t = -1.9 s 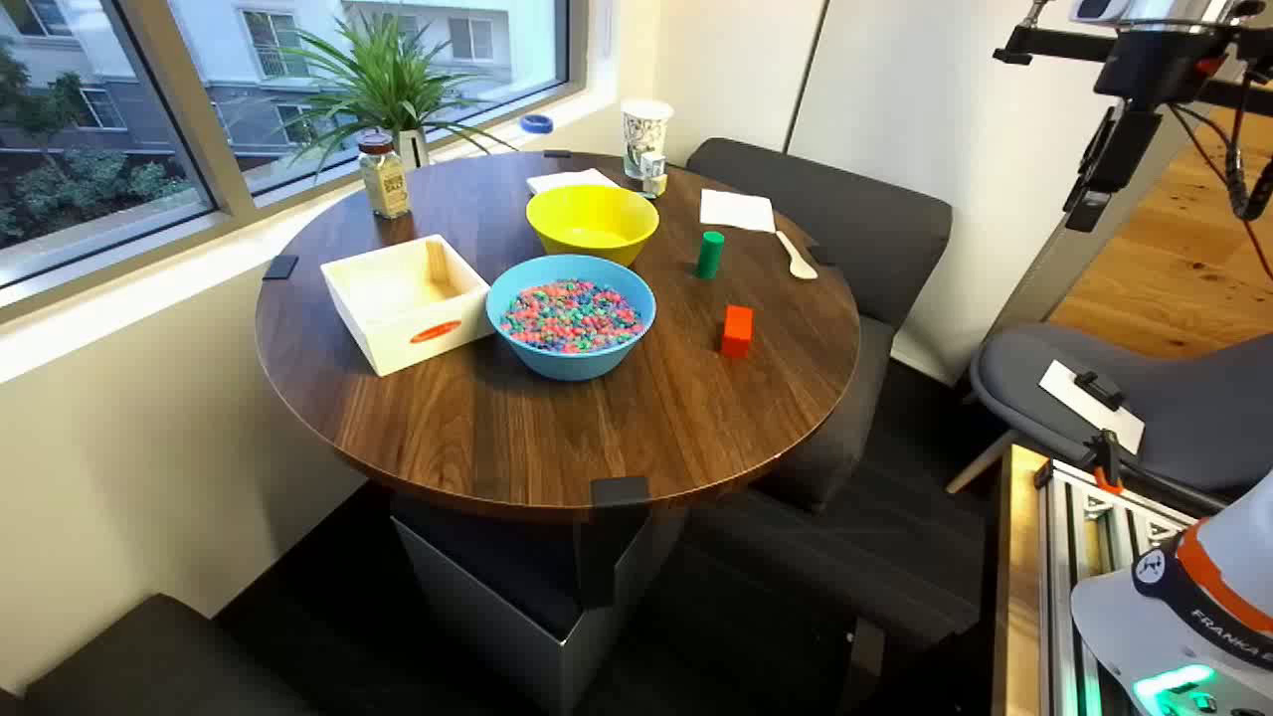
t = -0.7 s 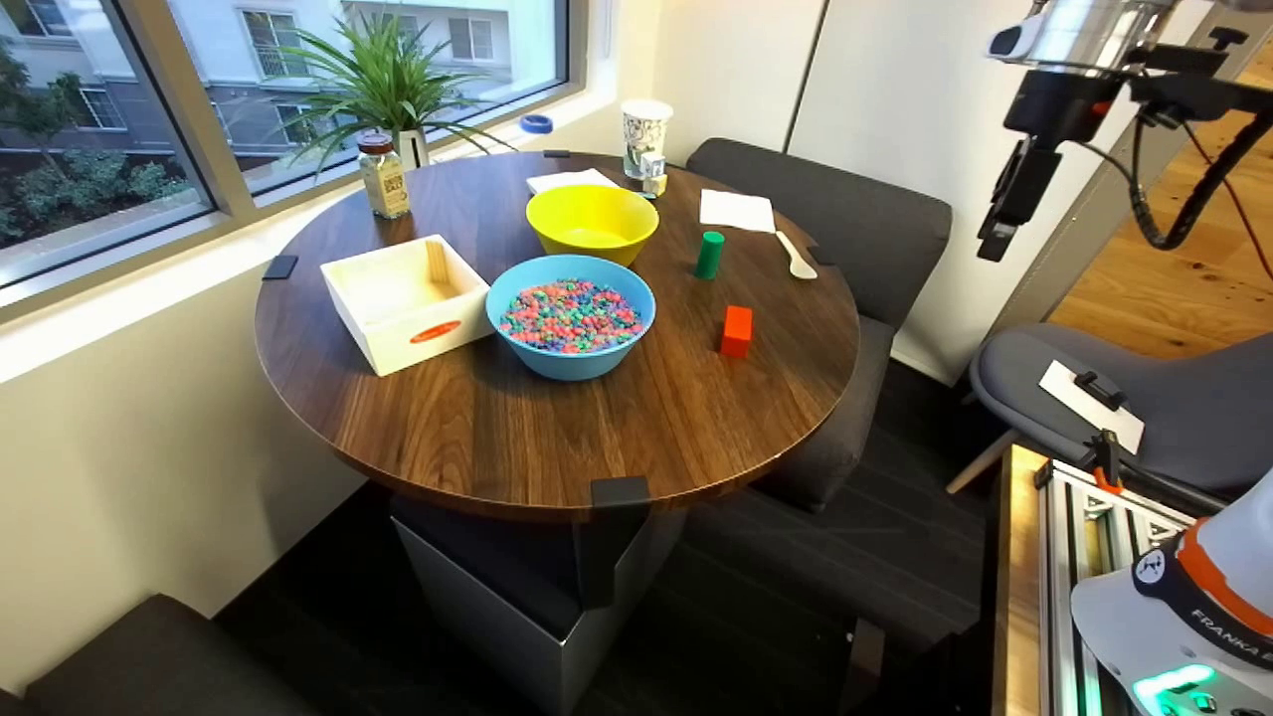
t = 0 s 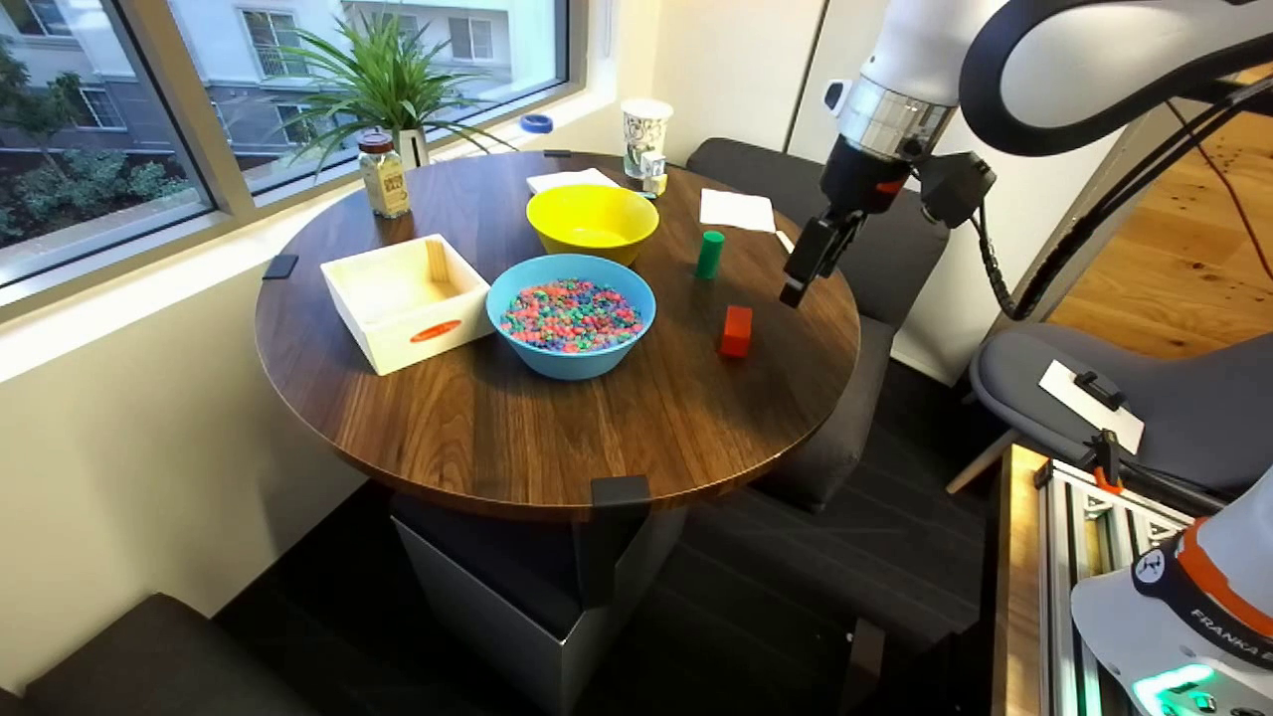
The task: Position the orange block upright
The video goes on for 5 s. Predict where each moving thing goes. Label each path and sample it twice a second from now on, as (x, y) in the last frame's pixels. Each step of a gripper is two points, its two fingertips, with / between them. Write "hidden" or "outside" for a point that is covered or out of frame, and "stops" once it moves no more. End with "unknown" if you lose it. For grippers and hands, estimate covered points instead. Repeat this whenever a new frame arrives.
orange block: (736, 332) (736, 332) (736, 332) (736, 332) (736, 332) (737, 332) (745, 335) (748, 336) (749, 336) (753, 333) (763, 316)
gripper: (819, 275)/(790, 303) (810, 273)/(780, 301) (829, 278)/(781, 294) (815, 289)/(755, 293) (791, 310)/(728, 308) (779, 318)/(724, 316) (758, 322)/(735, 321) (773, 325)/(718, 320) (779, 338)/(727, 332) (763, 332)/(739, 329) (769, 312)/(744, 313)

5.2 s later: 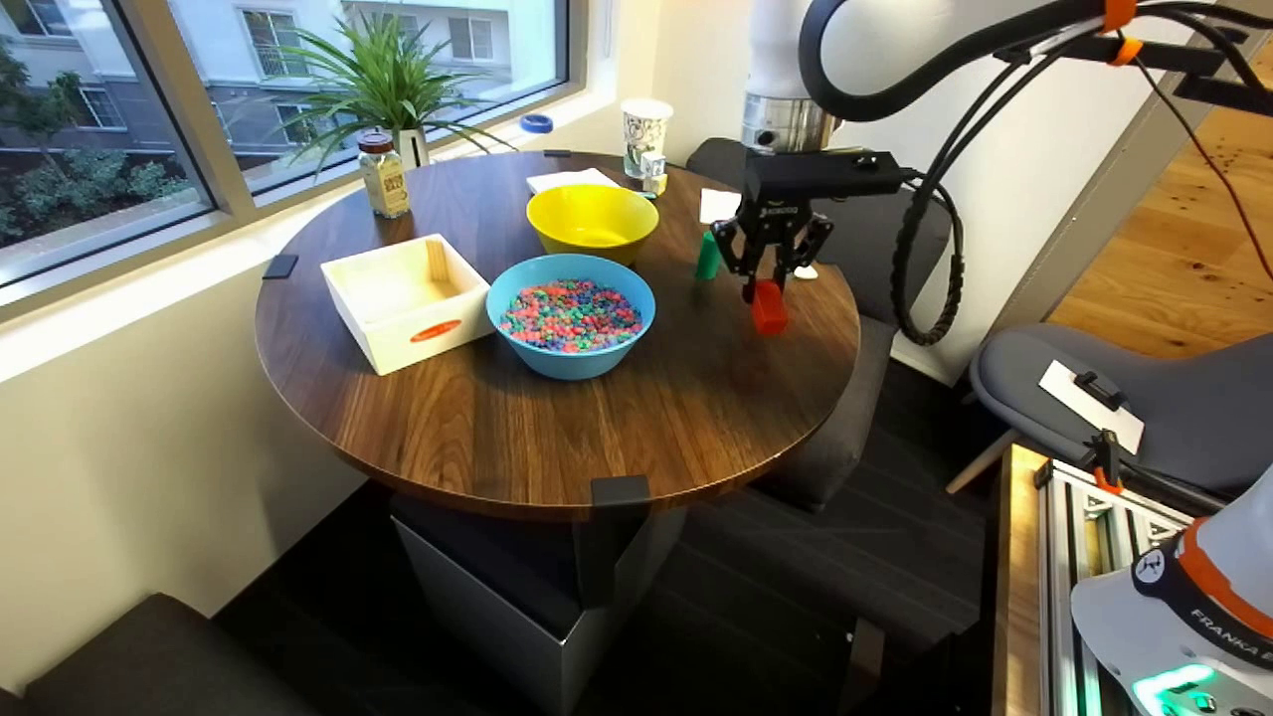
orange block: (768, 306) (754, 295) (741, 283) (734, 280) (730, 282) (726, 284) (723, 293) stops
gripper: (775, 297)/(751, 299) (765, 272)/(742, 279) (744, 267)/(721, 271) (742, 259)/(719, 262) (739, 259)/(715, 261) (732, 261)/(709, 261) (728, 269)/(704, 269) (733, 271)/(695, 270) (744, 252)/(677, 250) (737, 227)/(673, 225) (749, 225)/(685, 222)

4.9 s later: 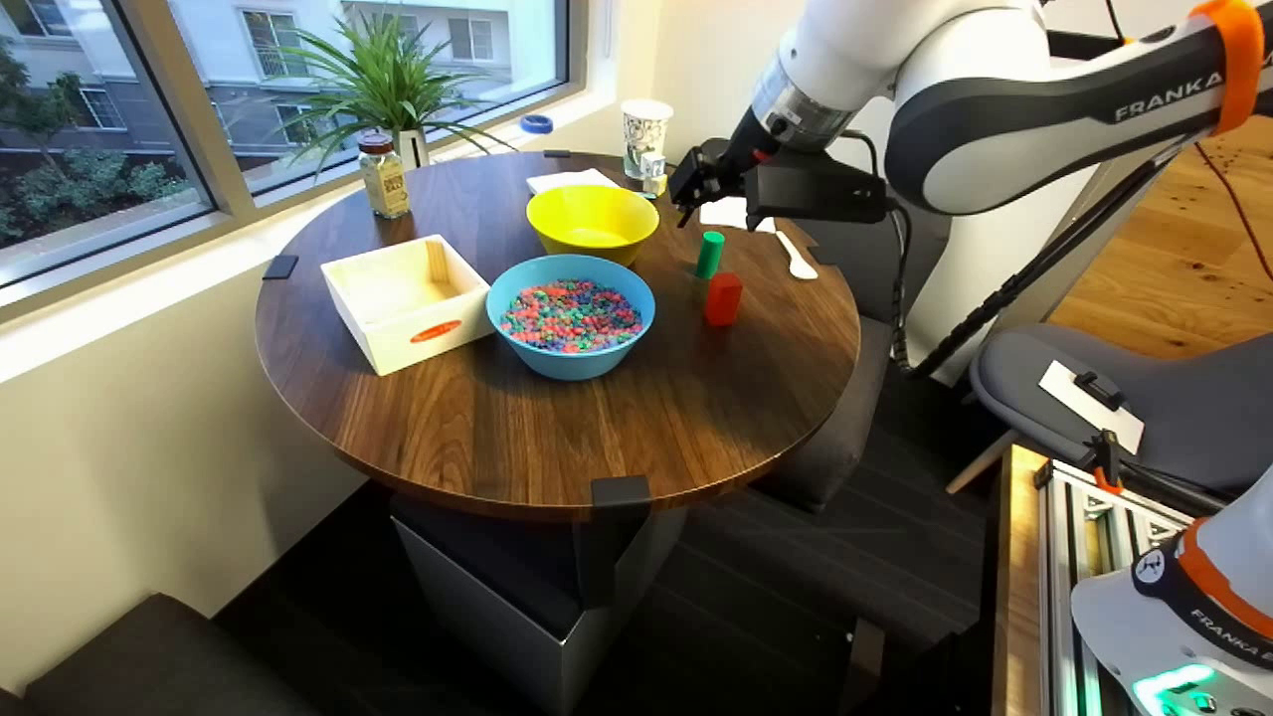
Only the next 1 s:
gripper: (745, 224)/(681, 221) (771, 221)/(705, 221) (782, 218)/(715, 218)

